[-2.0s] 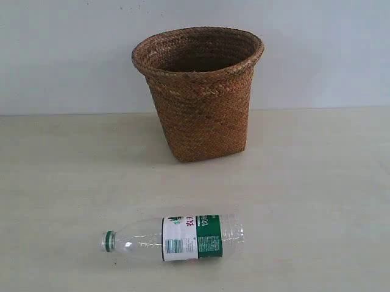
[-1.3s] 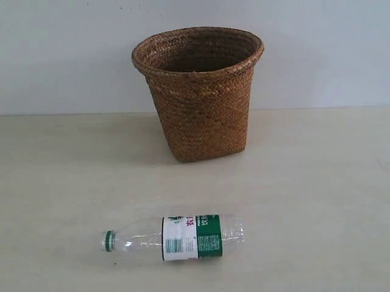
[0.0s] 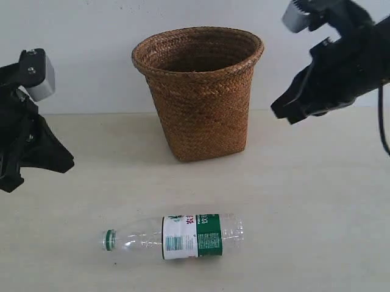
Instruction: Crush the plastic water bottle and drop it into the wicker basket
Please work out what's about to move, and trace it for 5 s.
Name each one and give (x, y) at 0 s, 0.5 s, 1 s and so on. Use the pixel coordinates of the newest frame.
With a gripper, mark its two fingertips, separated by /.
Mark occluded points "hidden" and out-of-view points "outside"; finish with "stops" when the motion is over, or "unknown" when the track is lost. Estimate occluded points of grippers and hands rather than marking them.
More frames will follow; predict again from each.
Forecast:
clear plastic water bottle: (175, 238) (175, 238) (175, 239) (176, 240) (176, 241) (177, 242) (178, 242) stops
robot's left gripper: (70, 165)/(70, 167) (106, 200)/(100, 241) (113, 225)/(106, 266) (118, 239)/(114, 270) (117, 245)/(114, 266) (117, 245)/(114, 266) (119, 243)/(116, 263) (121, 243)/(119, 263) (123, 244)/(121, 264) (118, 247)/(115, 267) (118, 247)/(115, 267)
robot's right gripper: (272, 112)/(272, 112) (206, 187)/(207, 187) (203, 203)/(203, 203) (201, 203)/(201, 203) (171, 227)/(171, 227) (163, 234)/(163, 234) (175, 240)/(176, 240) (184, 251)/(184, 251) (186, 242)/(186, 242) (197, 210)/(197, 210) (200, 234)/(200, 234)

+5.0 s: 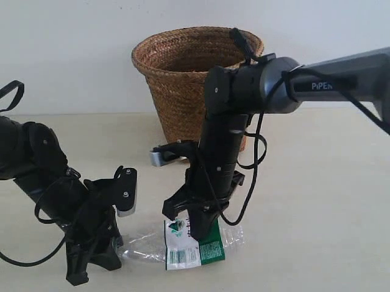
clear plastic water bottle: (179, 244) (179, 243) (183, 232) (200, 179) (209, 43) hidden hidden hidden hidden hidden hidden
robot's left gripper: (118, 247)/(115, 267) (119, 247)/(117, 267) (118, 247)/(115, 268) (127, 213)/(121, 233) (150, 18)/(163, 39) (155, 15)/(175, 39) (126, 90)/(127, 92) (81, 122)/(83, 124) (41, 149)/(44, 151) outside outside
robot's right gripper: (200, 234)/(200, 234) (206, 251)/(206, 251) (203, 188)/(203, 188) (332, 136)/(332, 136) (344, 139)/(344, 139) (333, 139)/(333, 139) (360, 134)/(361, 133) outside outside outside outside

